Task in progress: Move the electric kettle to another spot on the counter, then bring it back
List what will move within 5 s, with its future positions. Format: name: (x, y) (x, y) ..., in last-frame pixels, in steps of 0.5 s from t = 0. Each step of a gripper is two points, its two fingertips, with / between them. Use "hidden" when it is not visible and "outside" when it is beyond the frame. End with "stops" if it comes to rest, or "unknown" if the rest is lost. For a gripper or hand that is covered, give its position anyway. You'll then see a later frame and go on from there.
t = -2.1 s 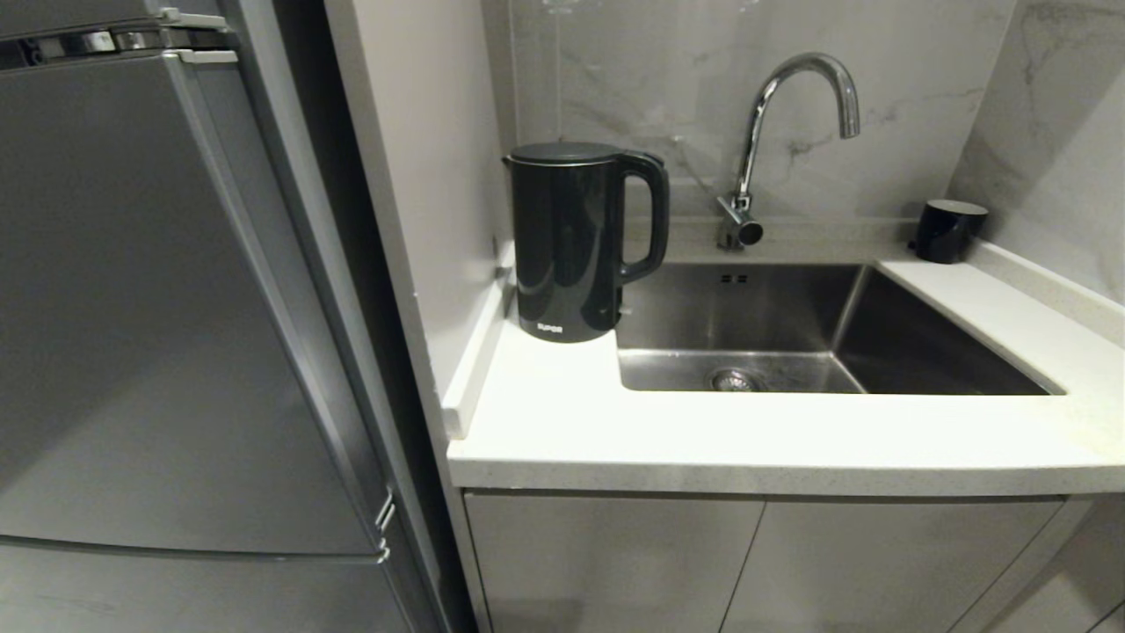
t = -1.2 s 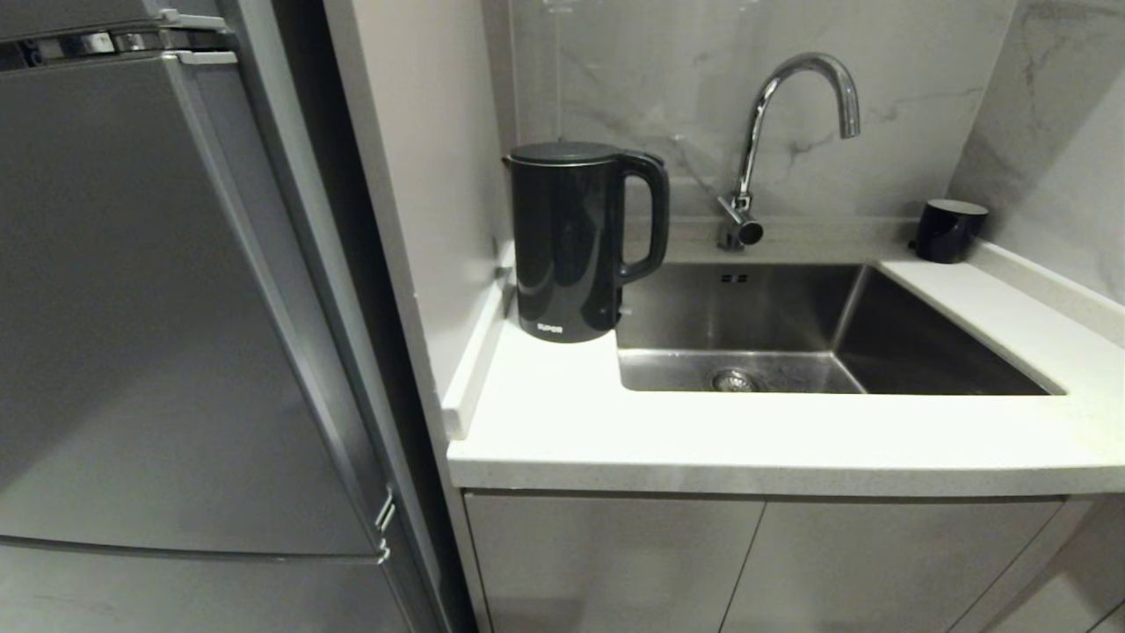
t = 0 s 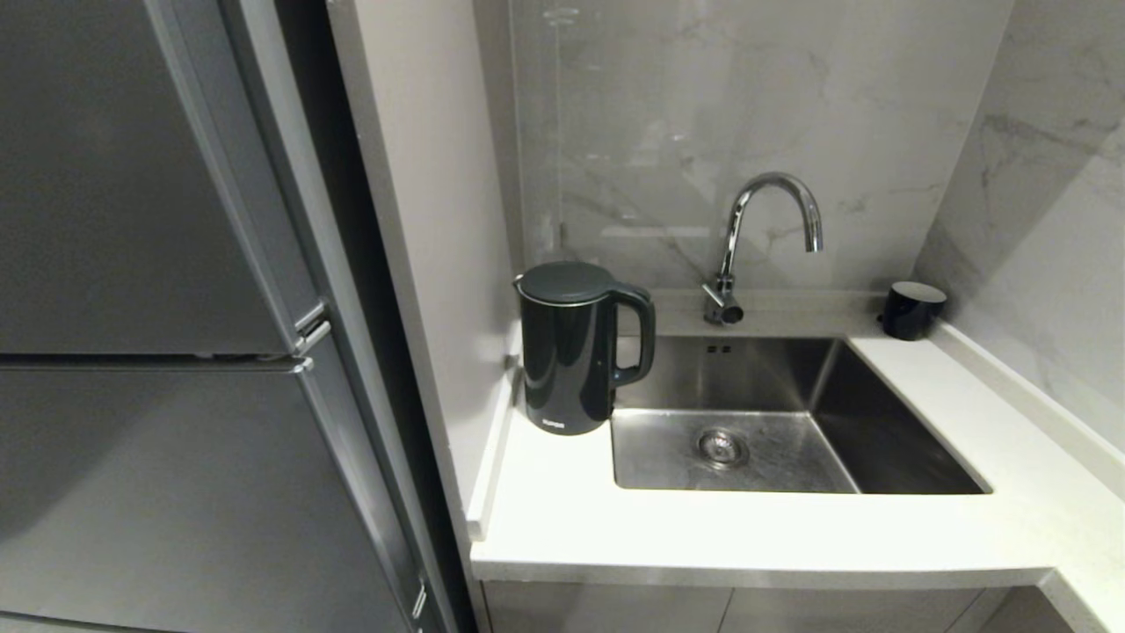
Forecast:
black electric kettle: (575, 345) (575, 362) (575, 380) (575, 390) (573, 394) (529, 397) (350, 444) (163, 500) (83, 550) stops

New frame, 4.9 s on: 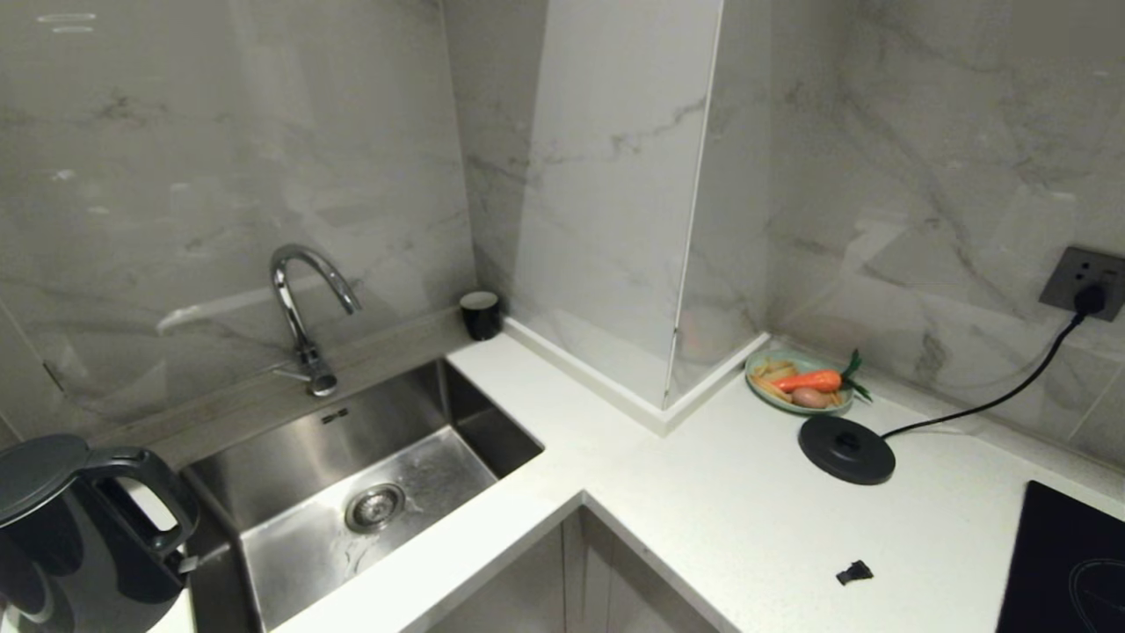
robot's left gripper: outside (82, 544)/(87, 544) (188, 479)/(192, 479) (212, 493)/(216, 492) (224, 494)/(227, 493) (210, 508)/(245, 500) (172, 511)/(253, 490) (170, 504)/(265, 479) (173, 494)/(270, 468) (178, 484)/(274, 458) (170, 466)/(263, 437)

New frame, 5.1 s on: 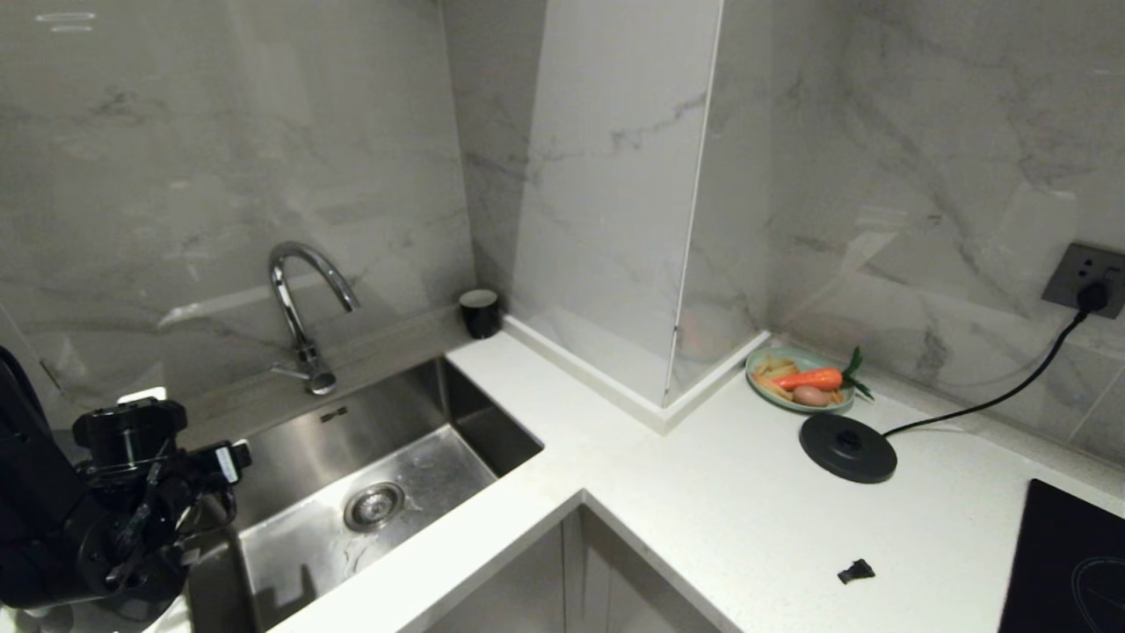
black electric kettle: (81, 552) (81, 552) (81, 552) (81, 552) (82, 550) (92, 537) (98, 533) (107, 521) (124, 510) (152, 497) (195, 479)
robot's left gripper: (169, 465)/(262, 435) (166, 459)/(259, 429) (162, 451)/(256, 420) (158, 448)/(252, 417) (164, 447)/(239, 422) (194, 438)/(215, 431) (192, 437)/(213, 430) (188, 418)/(209, 411) (199, 404)/(221, 398) (239, 396)/(260, 391) (288, 383)/(309, 379)

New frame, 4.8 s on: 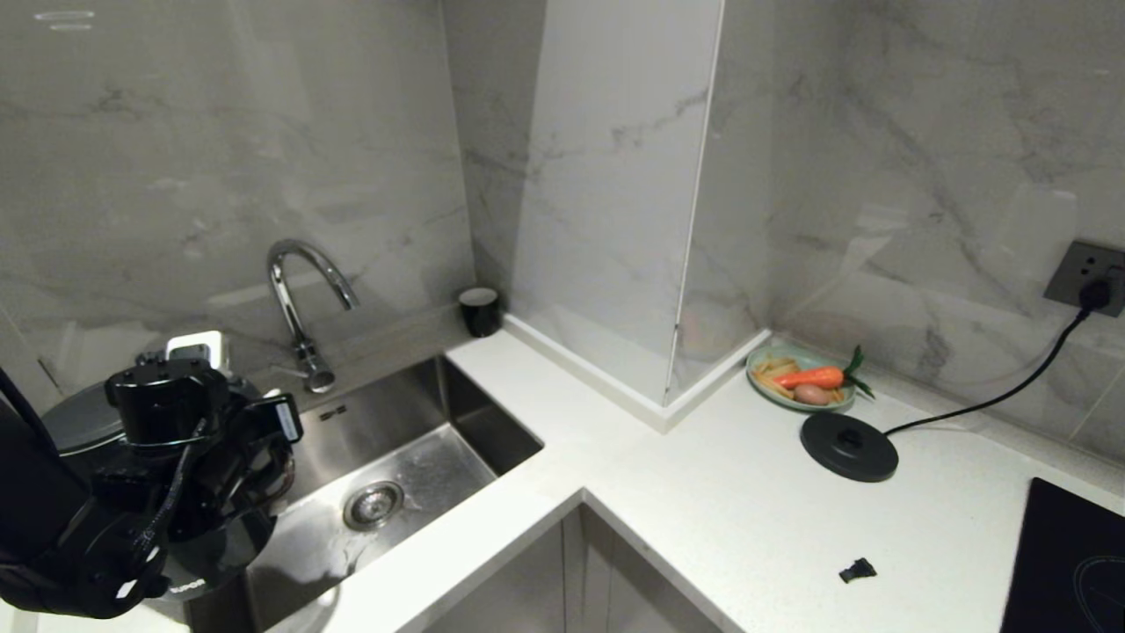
black electric kettle: (172, 485) (228, 469) (284, 453) (329, 444) (331, 466) (331, 486) (323, 501) stops
robot's left gripper: (268, 389)/(290, 385) (318, 376)/(338, 373) (379, 355)/(399, 354) (440, 360)/(459, 361) (454, 384)/(474, 385) (434, 407)/(455, 409) (425, 413)/(446, 414) (424, 408)/(445, 409) stops

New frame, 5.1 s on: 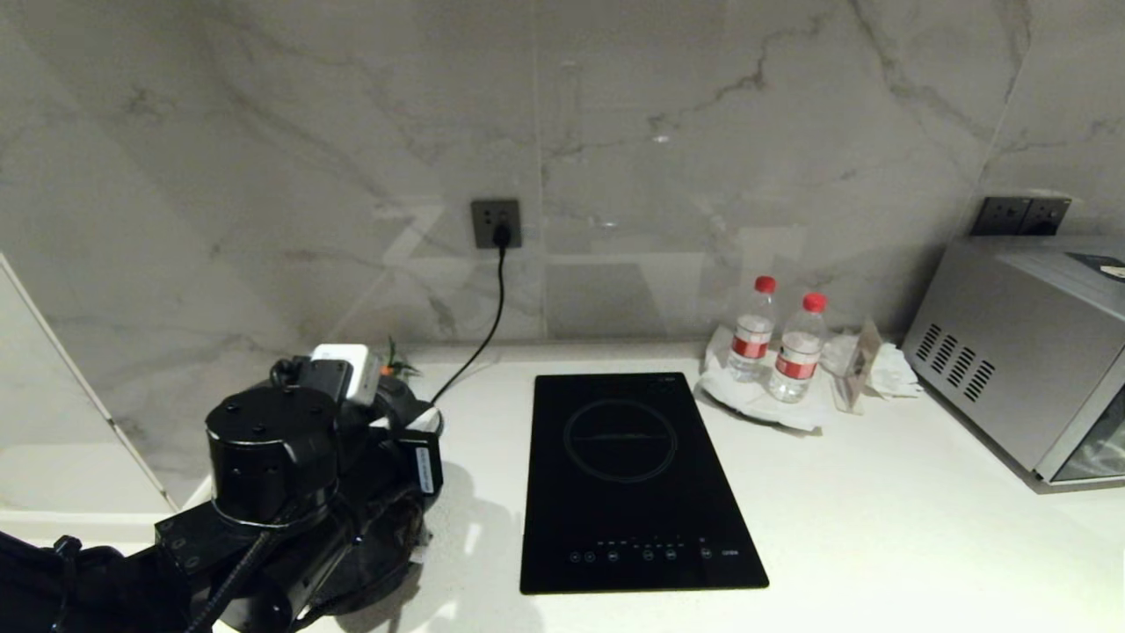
black electric kettle: (327, 494) (342, 474) (349, 467) (341, 473) (343, 471) (366, 442) (364, 418) (361, 405) (360, 389) stops
robot's left gripper: (424, 401)/(445, 402) (434, 384)/(456, 384) (436, 374)/(457, 374) (436, 376)/(458, 376) (438, 375)/(459, 375) (438, 362)/(457, 361) (433, 342)/(451, 339) (428, 324)/(445, 321) (426, 301)/(443, 298) (438, 316)/(453, 314) (430, 326)/(445, 324)

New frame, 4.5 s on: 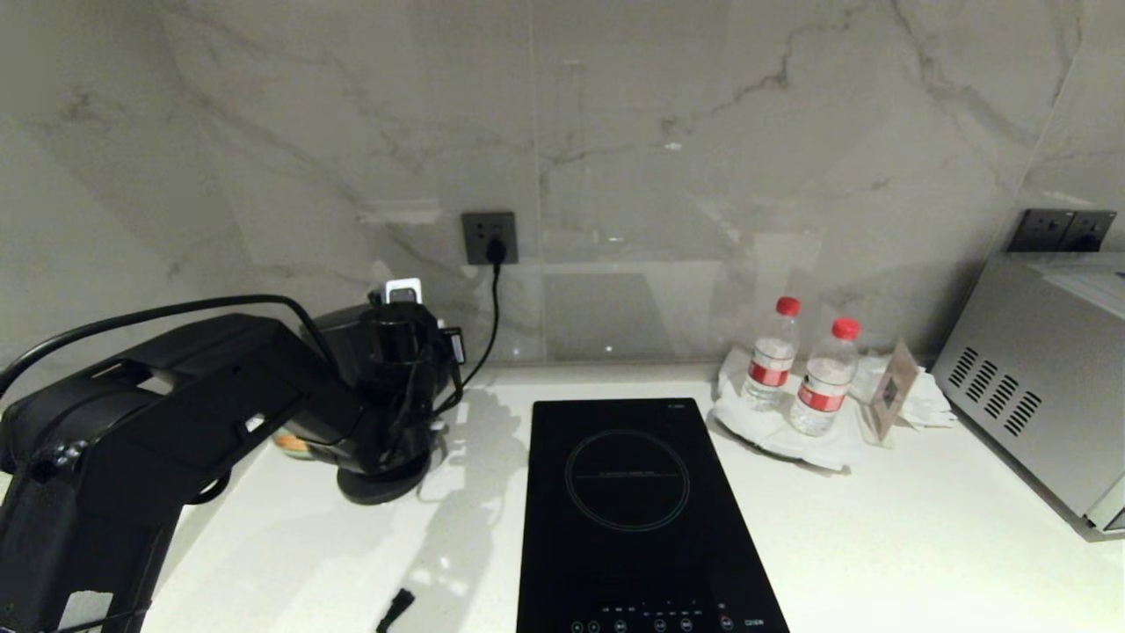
black electric kettle: (367, 390) (366, 396) (364, 401) (366, 407) (367, 410) stops
robot's left gripper: (438, 316)/(453, 315) (429, 327)/(445, 325) (422, 340)/(438, 338) (428, 354)/(443, 352) (433, 358)/(448, 357) (438, 358)/(452, 357) (440, 365)/(454, 364) (424, 367)/(458, 364) (421, 374)/(477, 371) (422, 385)/(489, 383) (415, 413)/(487, 412)

